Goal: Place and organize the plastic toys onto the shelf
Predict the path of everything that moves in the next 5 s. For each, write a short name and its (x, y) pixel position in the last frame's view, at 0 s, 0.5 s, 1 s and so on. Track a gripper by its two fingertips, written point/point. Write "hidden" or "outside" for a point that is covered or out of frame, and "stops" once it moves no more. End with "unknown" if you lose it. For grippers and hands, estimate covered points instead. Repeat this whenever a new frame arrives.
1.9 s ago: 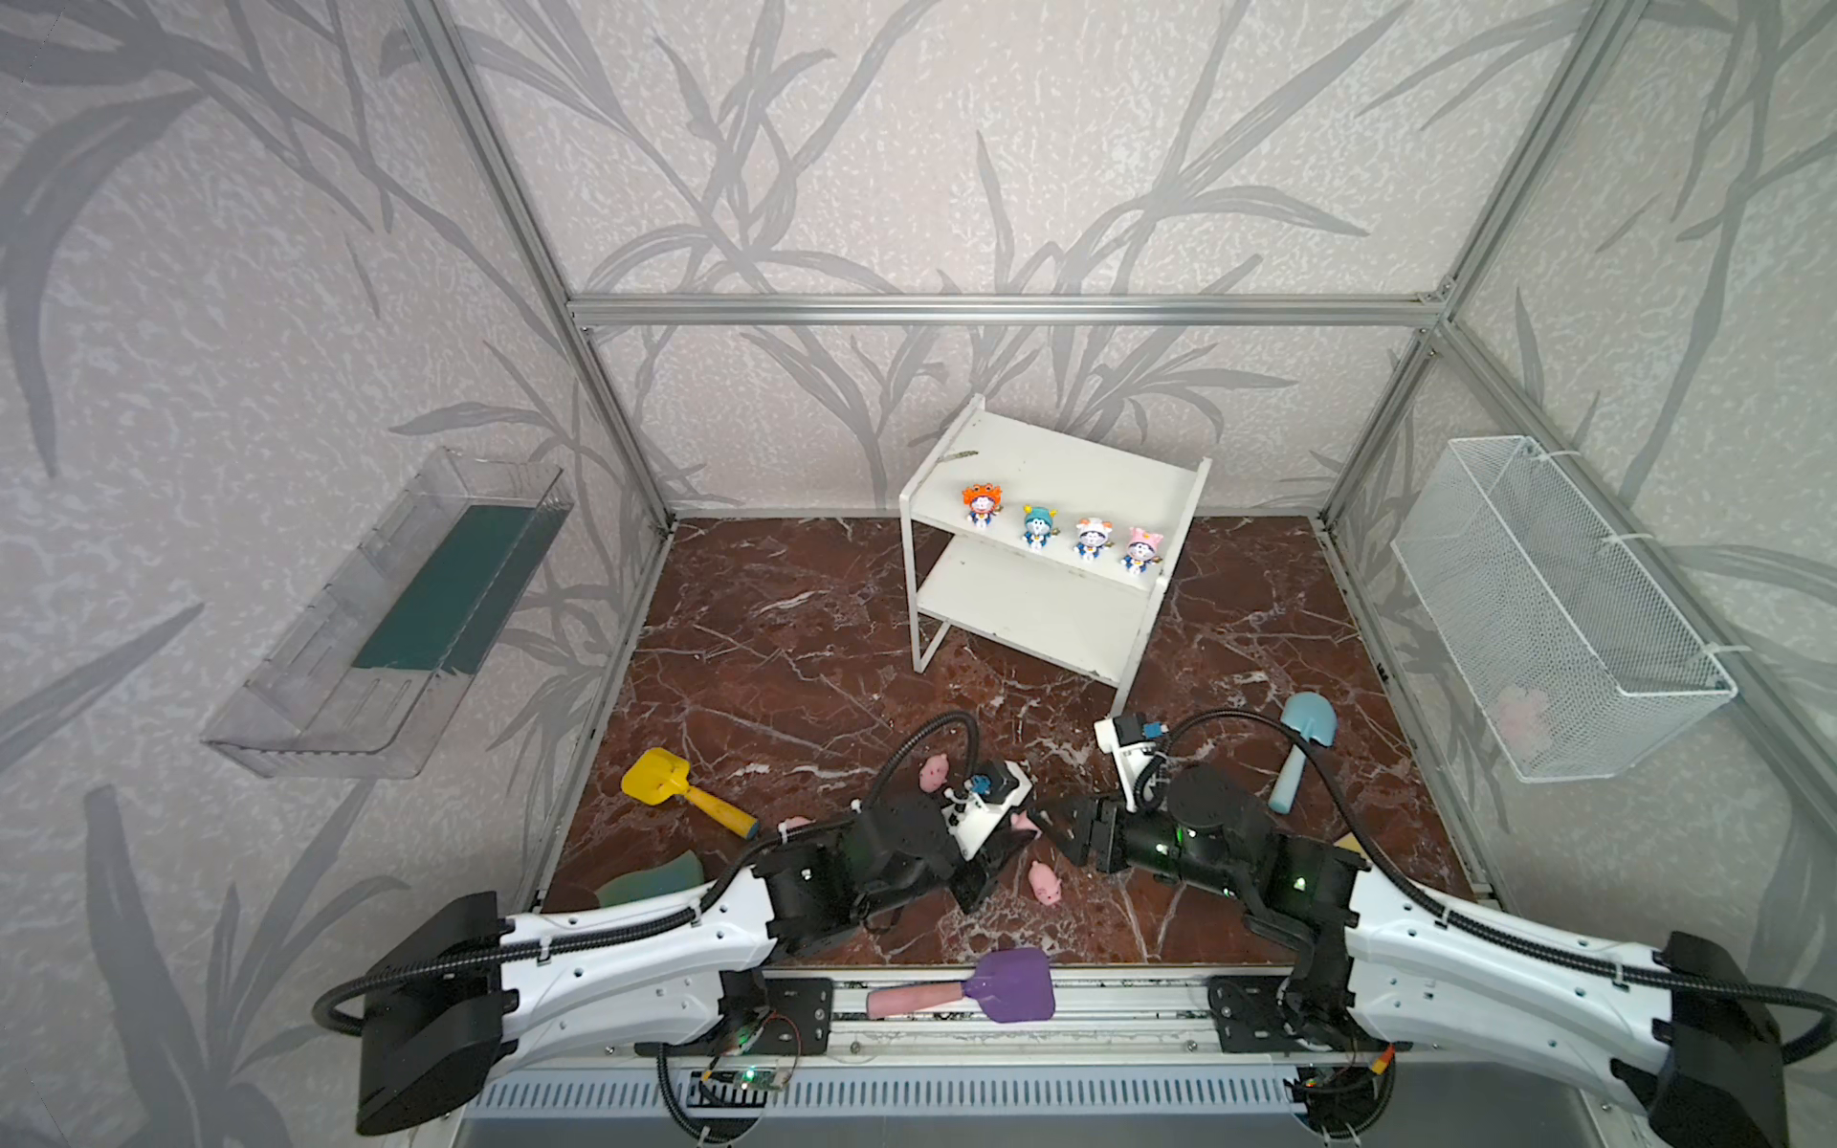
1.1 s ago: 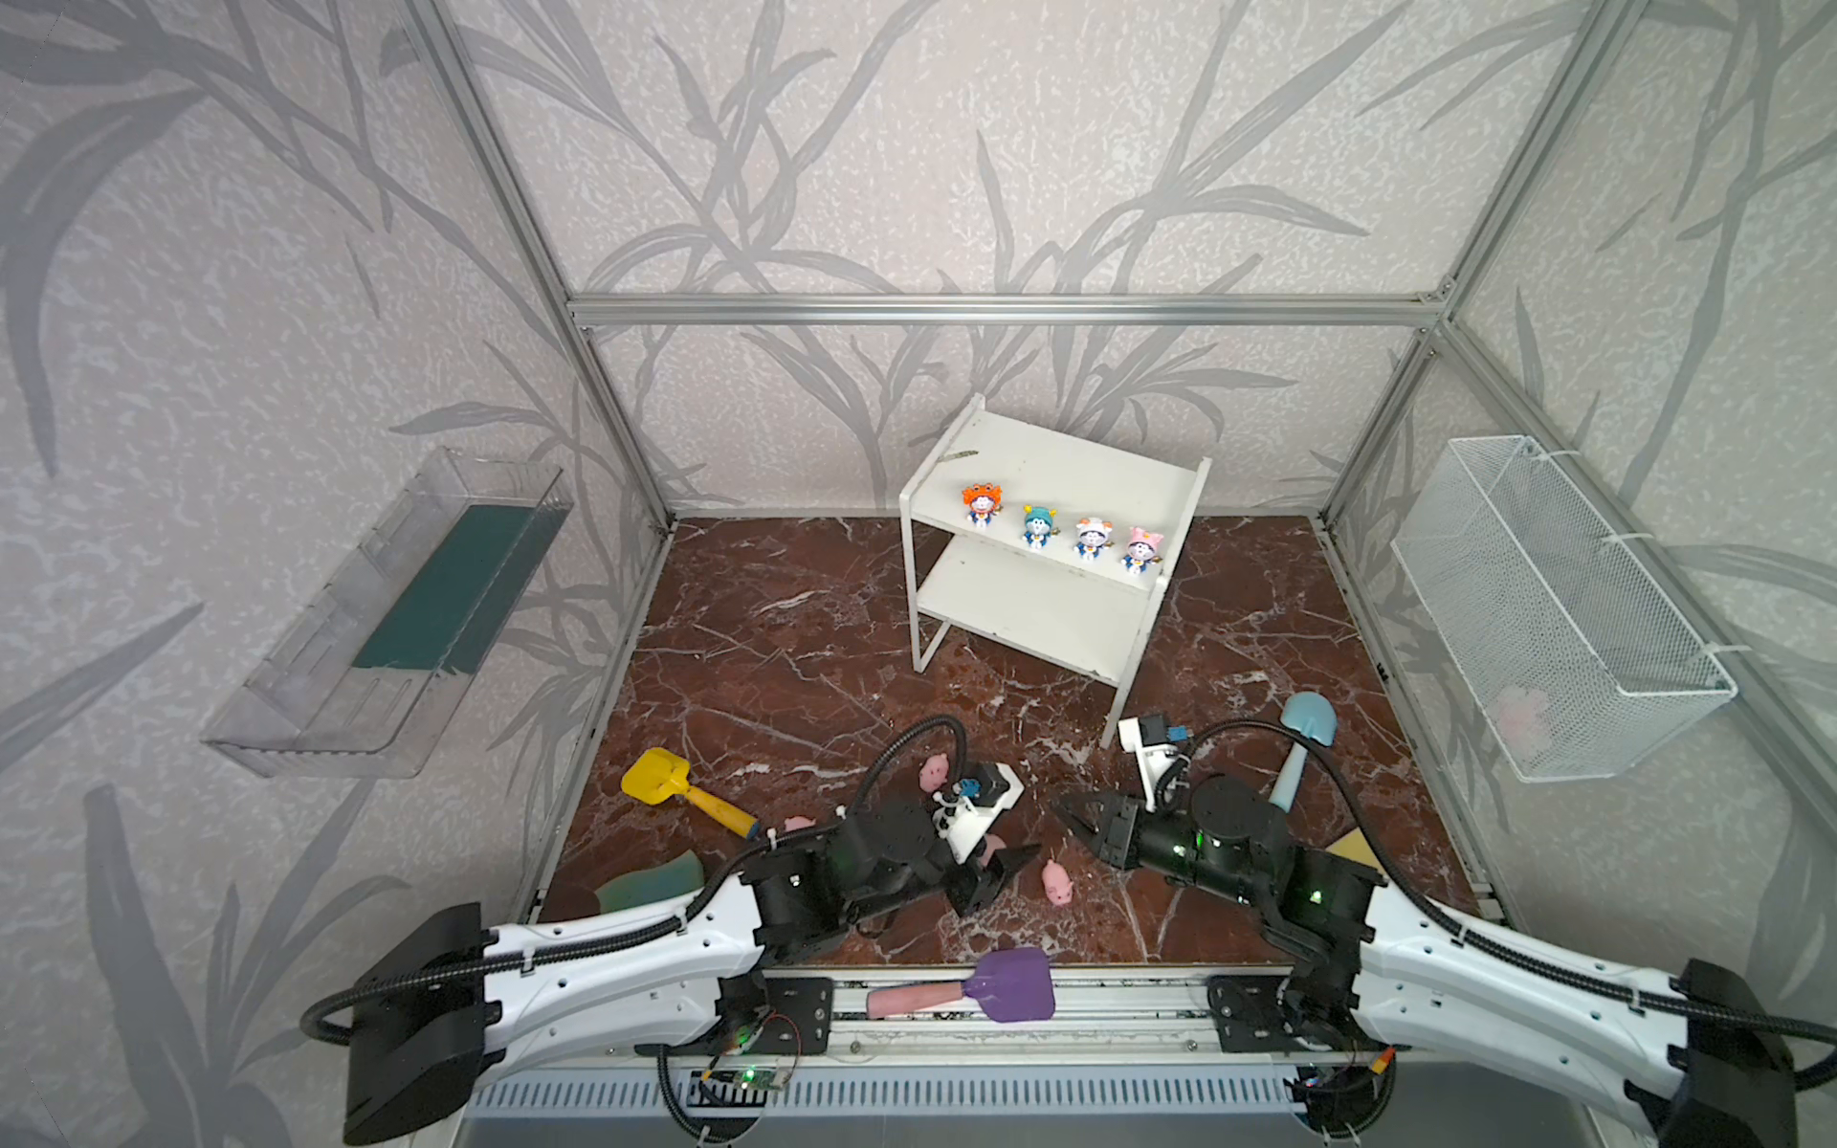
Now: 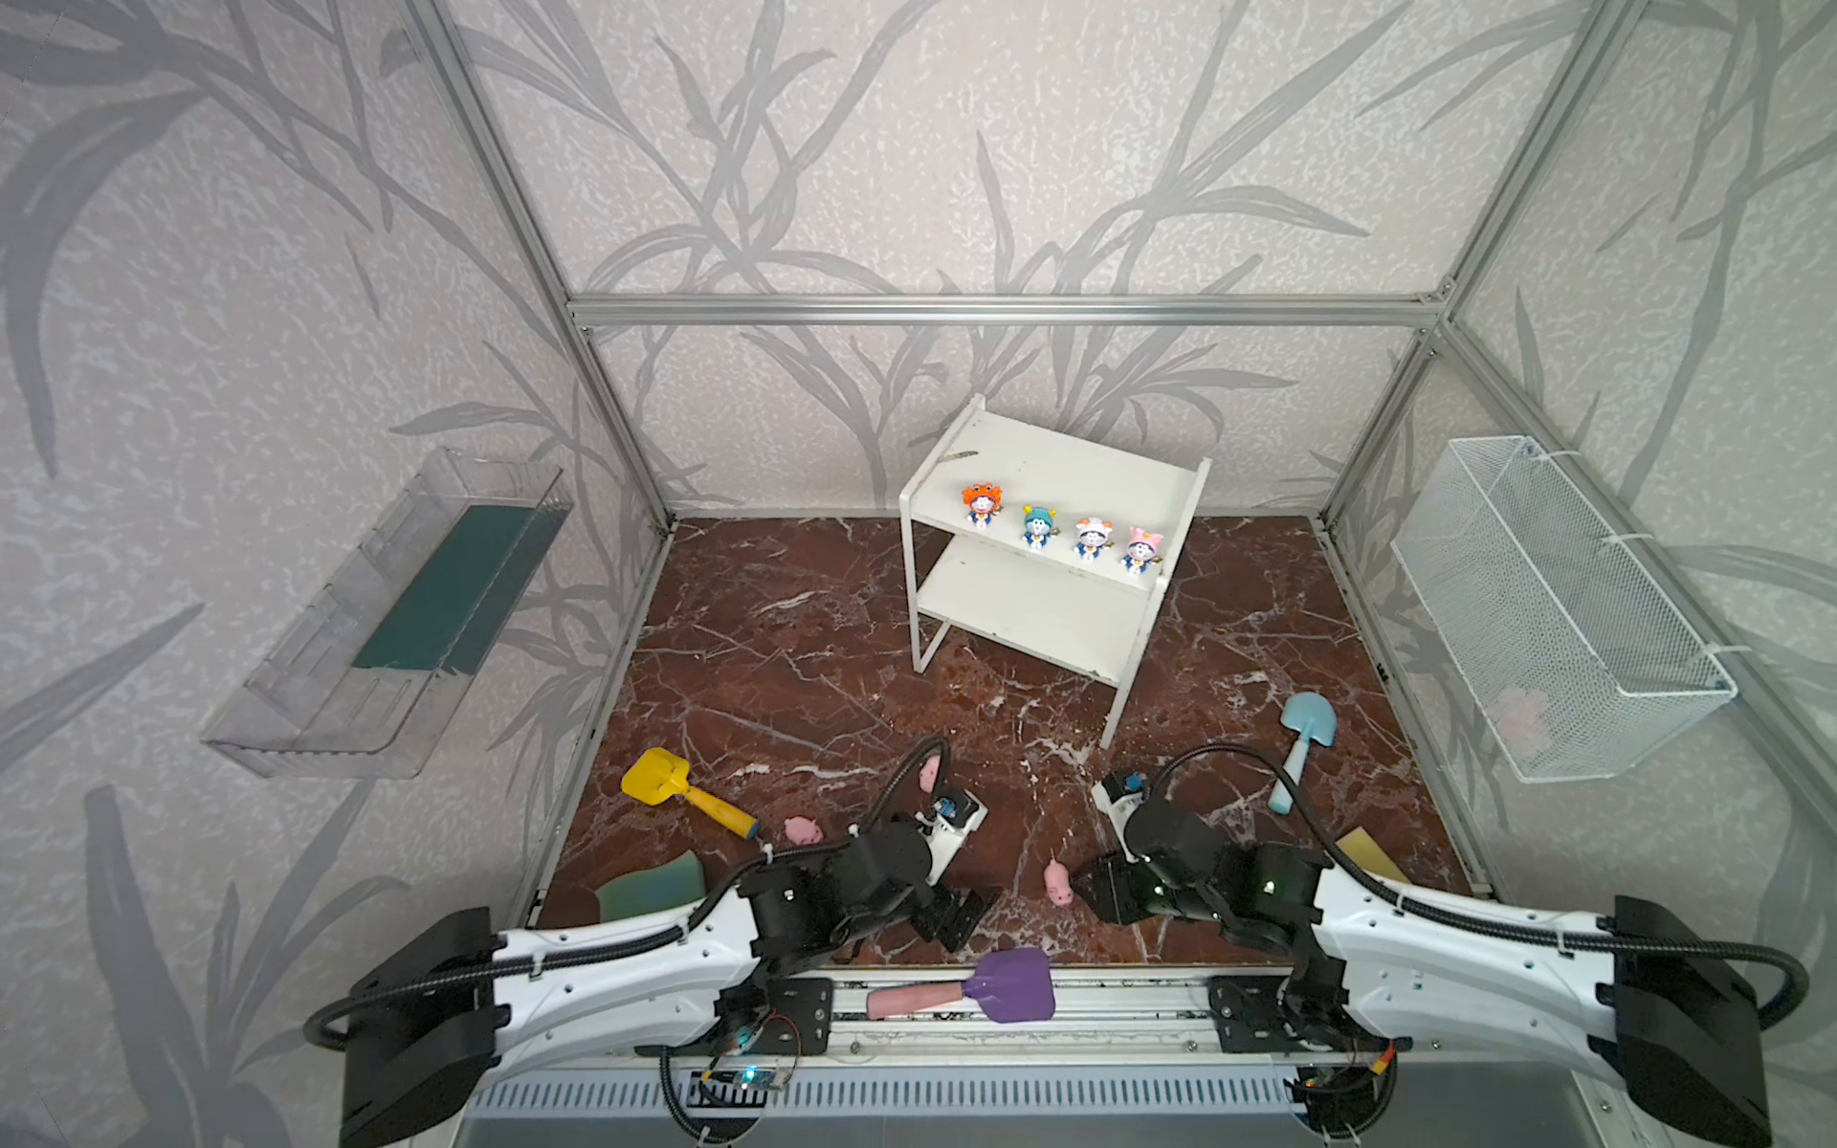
pink toy pig: (1059, 881) (1059, 881) (1056, 881) (1048, 881) (1040, 881) hidden hidden hidden hidden hidden (1097, 651)
left gripper: (959, 858)/(1002, 893) (1020, 856)/(1059, 886) (1027, 865)/(1065, 898) (1026, 869)/(1063, 905) (1025, 872)/(1062, 912) (1030, 888)/(1055, 914) (1028, 887)/(1051, 913) (1028, 850)/(1051, 875) (1042, 760)/(1062, 779) (1073, 705)/(1094, 722) (1084, 655)/(1107, 669)
right gripper: (1071, 881)/(1085, 858) (1084, 904)/(1098, 882) (1094, 896)/(1109, 876) (1097, 889)/(1113, 870) (1099, 882)/(1116, 864) (1112, 880)/(1129, 863) (1116, 879)/(1135, 861) (1128, 880)/(1149, 859) (1142, 875)/(1168, 855) stops

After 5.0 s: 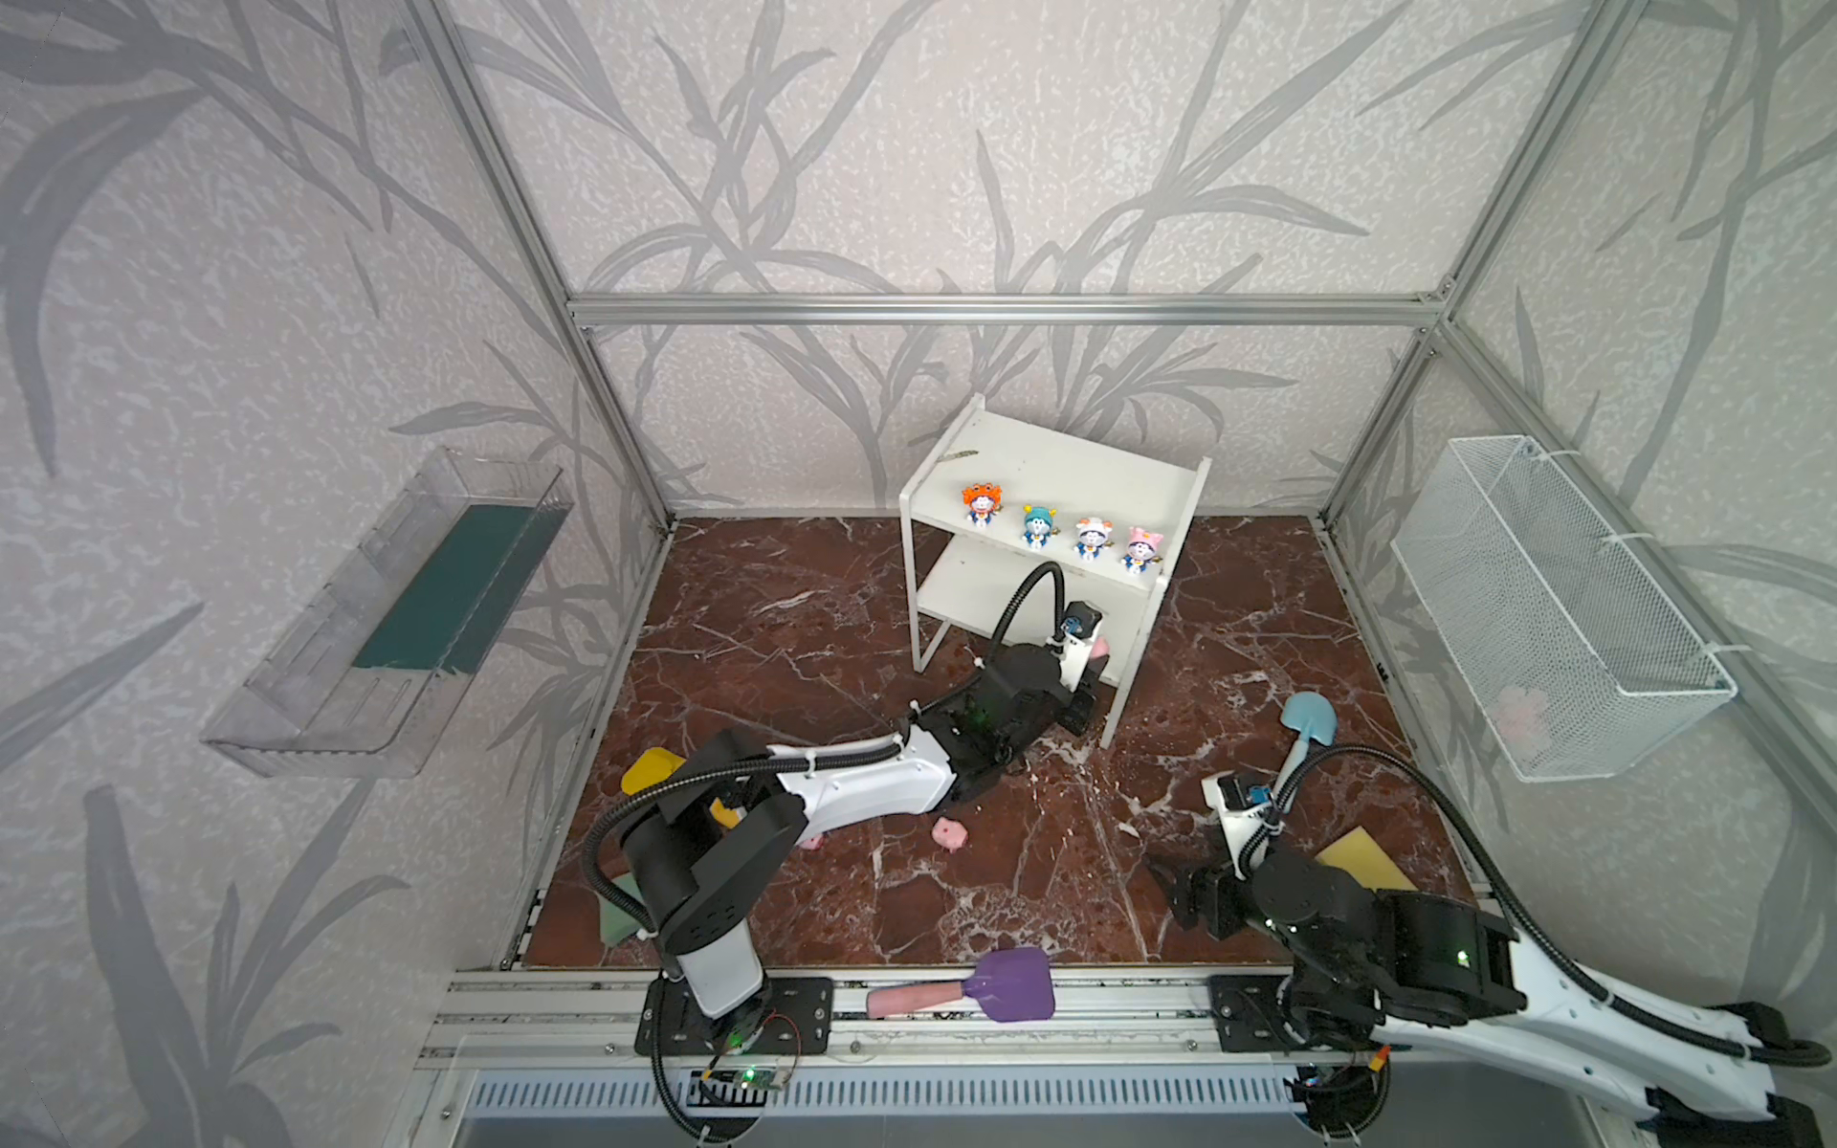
left gripper: (1085, 651)/(1108, 666) (1094, 643)/(1117, 660) (1099, 640)/(1119, 660) (1099, 640)/(1122, 663) (1087, 637)/(1125, 666) (1068, 640)/(1119, 667) (1032, 663)/(1085, 684) (972, 727)/(1020, 750) (931, 758)/(975, 781) (886, 772)/(935, 793) (864, 775)/(916, 795)
right gripper: (1145, 864)/(1174, 847) (1145, 864)/(1174, 847) (1145, 864)/(1174, 847) (1145, 864)/(1174, 847) (1145, 864)/(1174, 847) (1145, 864)/(1174, 847) (1148, 852)/(1176, 836) (1161, 786)/(1186, 771) (1166, 691)/(1186, 673) (1155, 651)/(1172, 631) (1141, 639)/(1155, 619)

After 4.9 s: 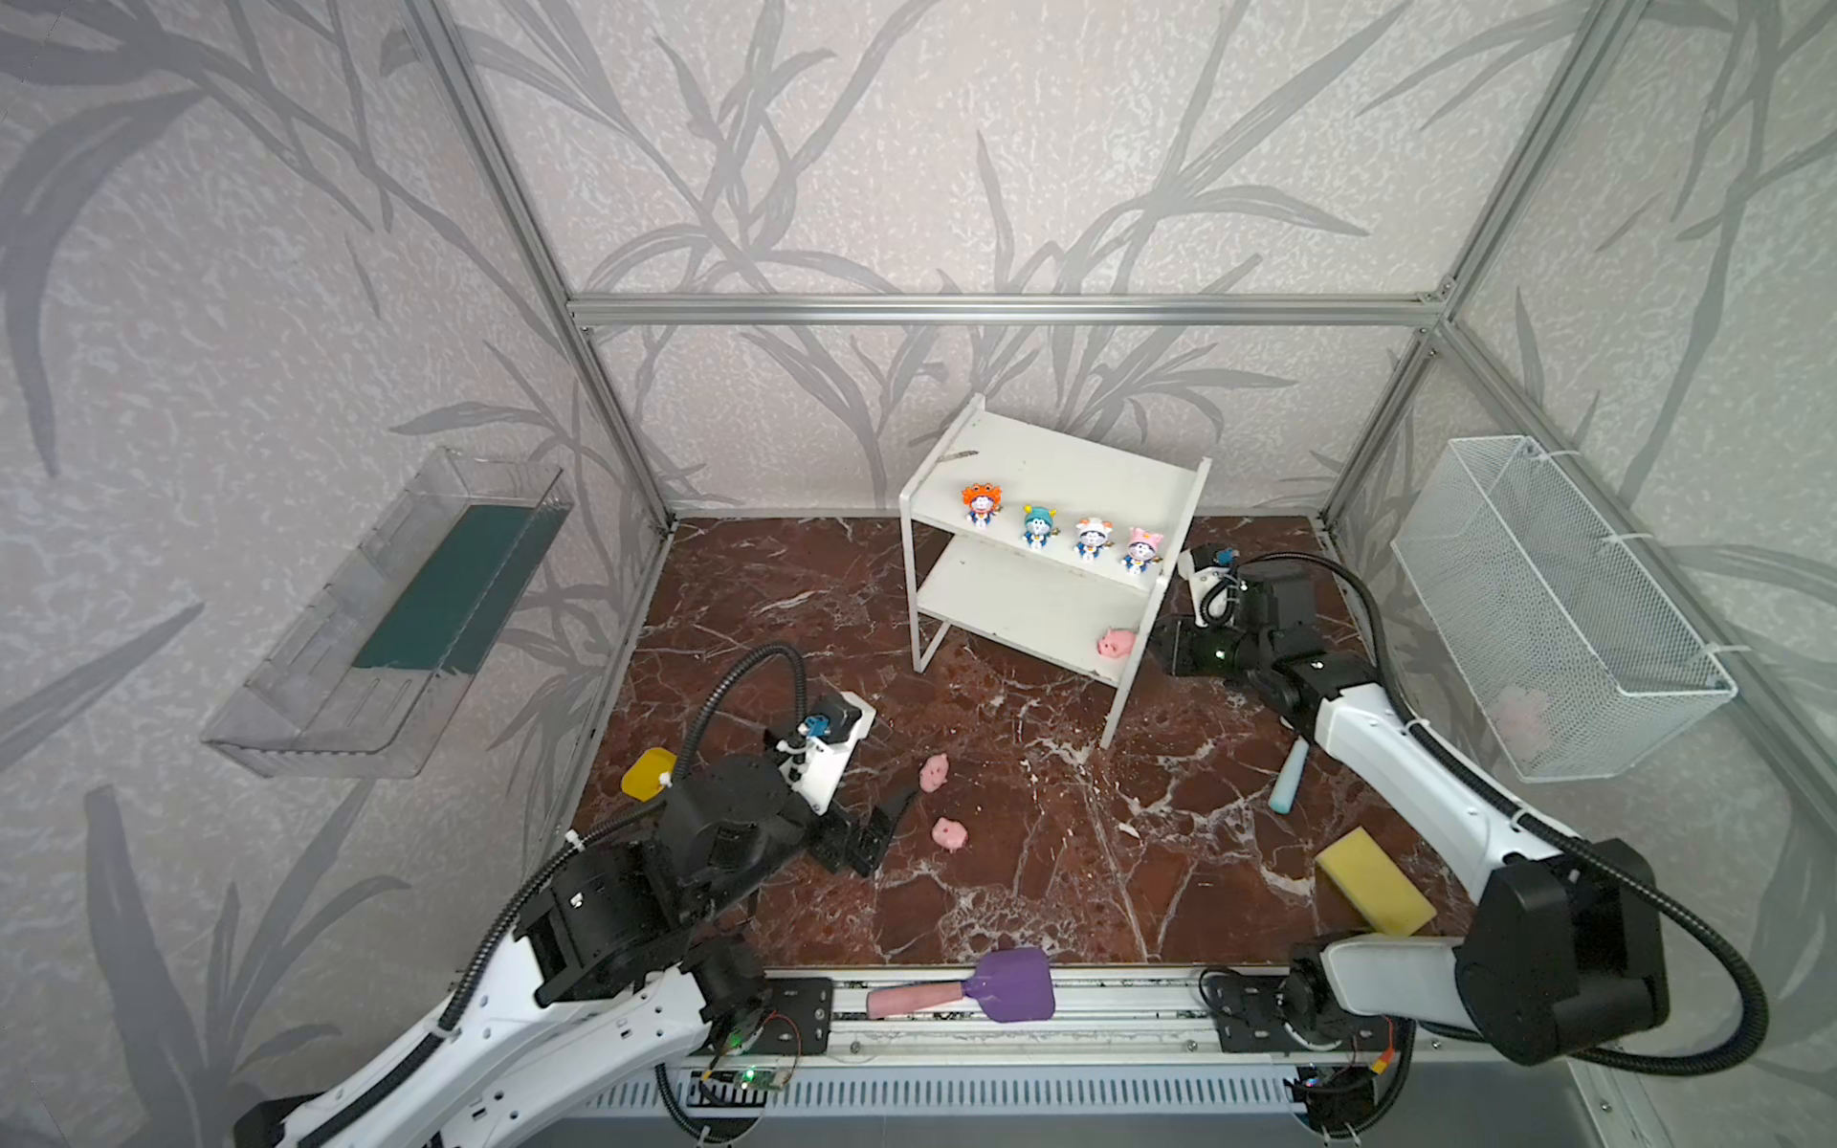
right gripper: (1145, 640)/(1160, 620) (1128, 637)/(1142, 617) (1128, 629)/(1137, 614) (1132, 637)/(1140, 625) (1127, 645)/(1133, 631) (1116, 639)/(1128, 627) (1114, 631)/(1125, 620) (1114, 631)/(1125, 620) (1116, 623)/(1128, 612) (1181, 703)/(1200, 689) (1115, 791)/(1137, 776)

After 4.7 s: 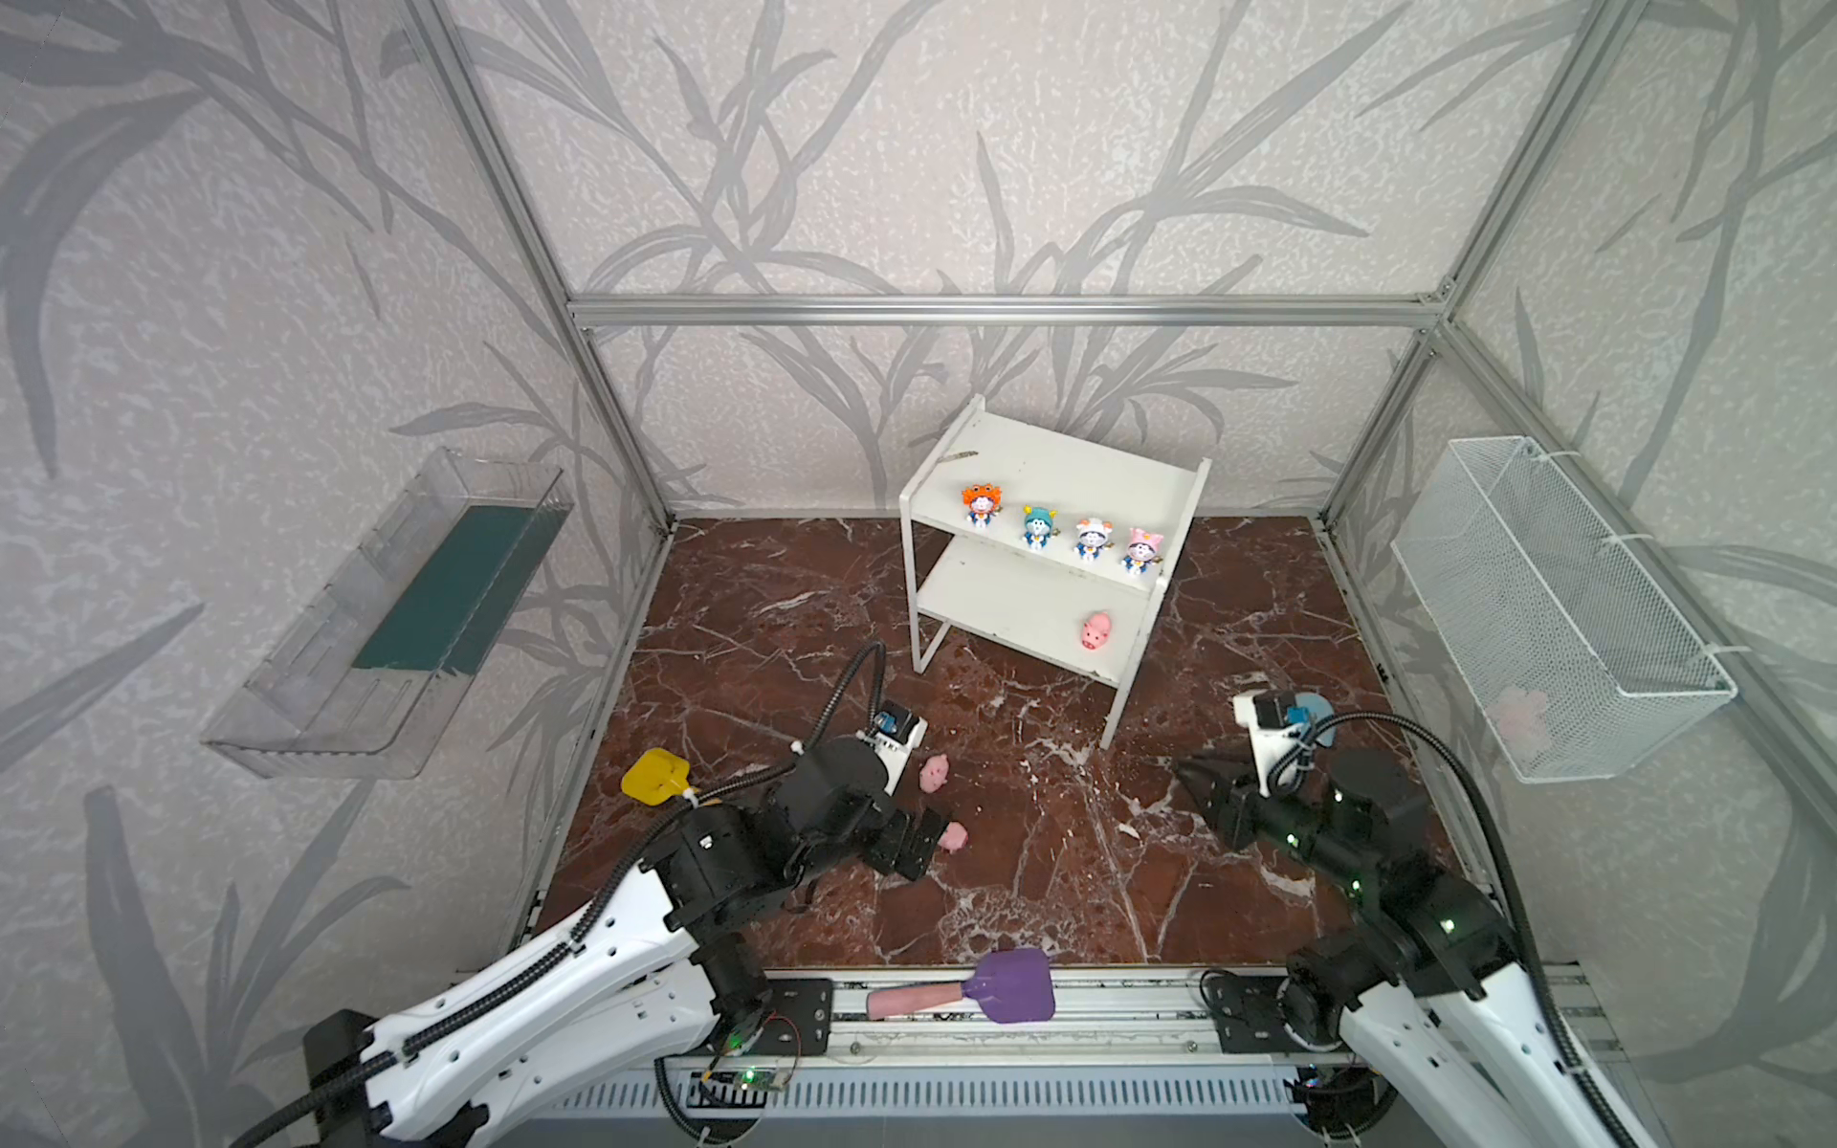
pink toy pig: (950, 832) (950, 832) (950, 832) (946, 834) (972, 835) hidden hidden hidden (1051, 852) (1036, 855) (1003, 858)
left gripper: (910, 798)/(950, 818) (868, 788)/(911, 796) (827, 778)/(873, 775) (827, 778)/(870, 775) (827, 778)/(870, 775) (828, 778)/(873, 775) (834, 779)/(879, 776) (858, 783)/(901, 784) (901, 789)/(944, 798) (918, 801)/(961, 815) (942, 832)/(981, 856)
right gripper: (1171, 766)/(1194, 755) (1066, 814)/(1086, 795) (961, 861)/(979, 835) (940, 844)/(959, 821) (971, 844)/(986, 821) (1023, 860)/(1035, 838) (1054, 895)/(1067, 875) (1068, 910)/(1081, 890) (1111, 875)/(1122, 855) (1056, 872)/(1068, 852) (1006, 884)/(1020, 864)

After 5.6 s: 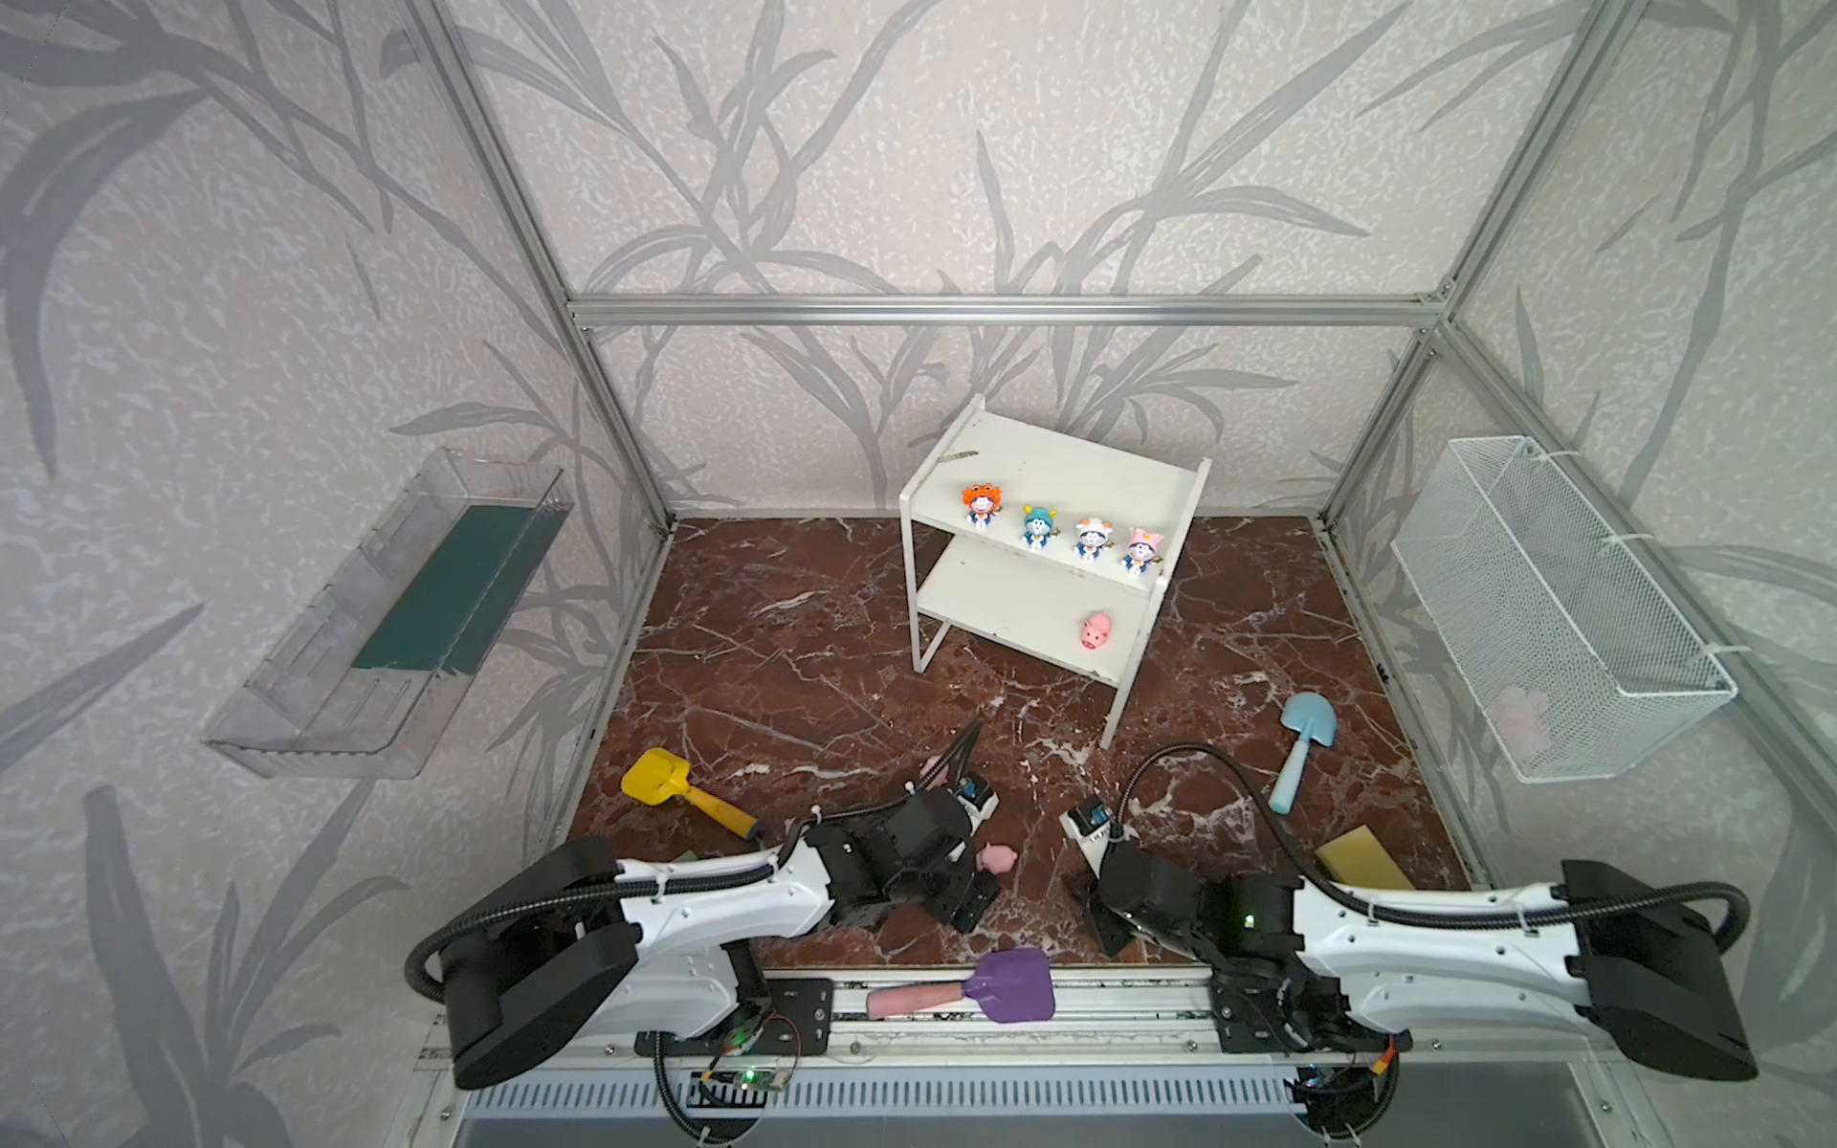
pink toy pig: (996, 858) (1005, 858) (1008, 860) (1010, 851) (1014, 809) (1033, 690) (1048, 643) (1062, 629) stops
left gripper: (967, 858)/(1002, 887) (987, 855)/(1019, 890) (994, 859)/(1019, 884) (999, 850)/(1018, 871) (1002, 806)/(1020, 826) (1021, 692)/(1041, 707) (1036, 646)/(1059, 657) (1051, 631)/(1074, 643) (1045, 629)/(1076, 643) (1029, 629)/(1064, 644) (1015, 629)/(1051, 646)
right gripper: (1068, 887)/(1082, 867) (1099, 870)/(1117, 852) (1099, 868)/(1117, 851) (1095, 871)/(1116, 851) (1092, 878)/(1118, 855) (1112, 876)/(1141, 853) stops

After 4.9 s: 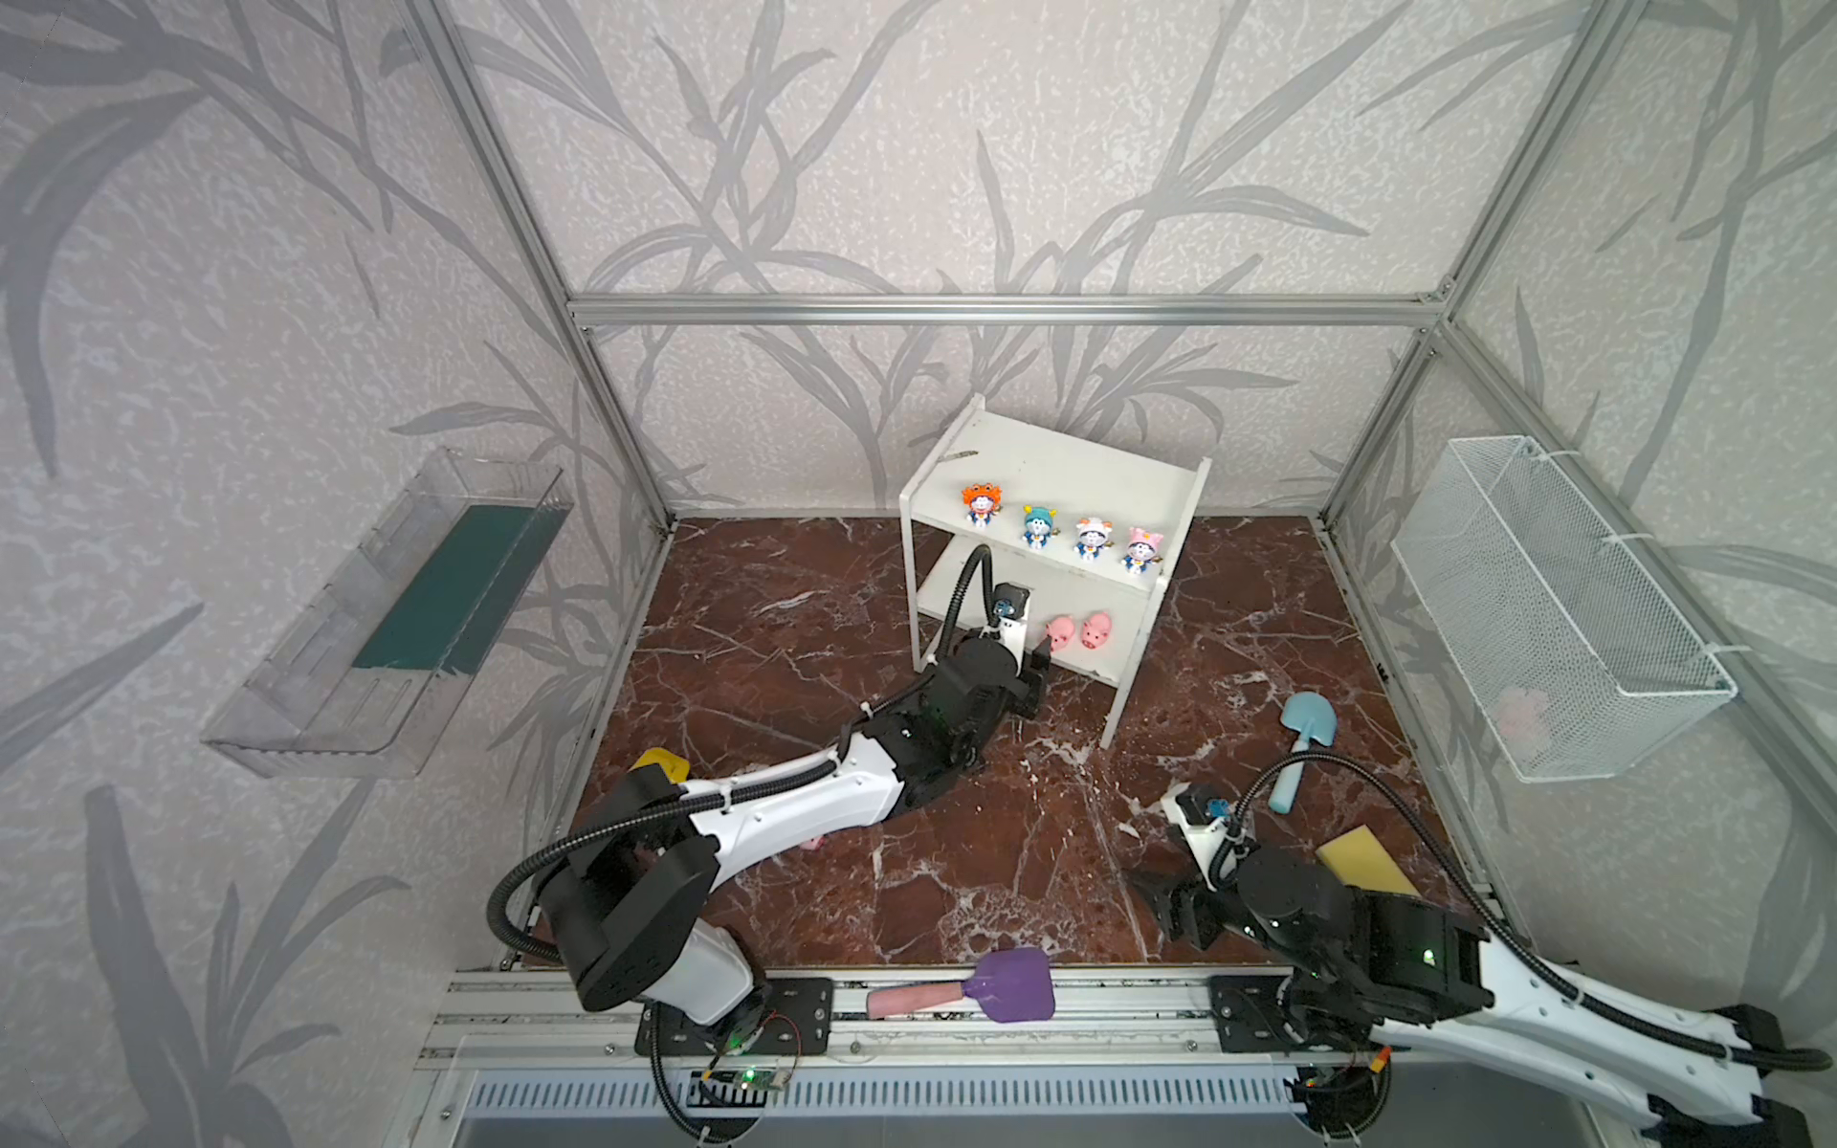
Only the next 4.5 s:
left gripper: (1016, 629)/(1053, 646) (1018, 635)/(1049, 653) (1028, 642)/(1055, 660) (1037, 635)/(1064, 651) (1045, 629)/(1071, 643) (1007, 642)/(1043, 653) (953, 688)/(998, 696) (917, 744)/(958, 753) (936, 745)/(969, 760) (961, 743)/(993, 763)
right gripper: (1125, 878)/(1154, 855) (1124, 872)/(1155, 850) (1122, 864)/(1157, 841) (1122, 864)/(1157, 841) (1122, 864)/(1157, 841) (1109, 867)/(1144, 844) (1079, 876)/(1112, 852) (1044, 883)/(1075, 859) (1039, 871)/(1070, 850) (1039, 861)/(1074, 841)

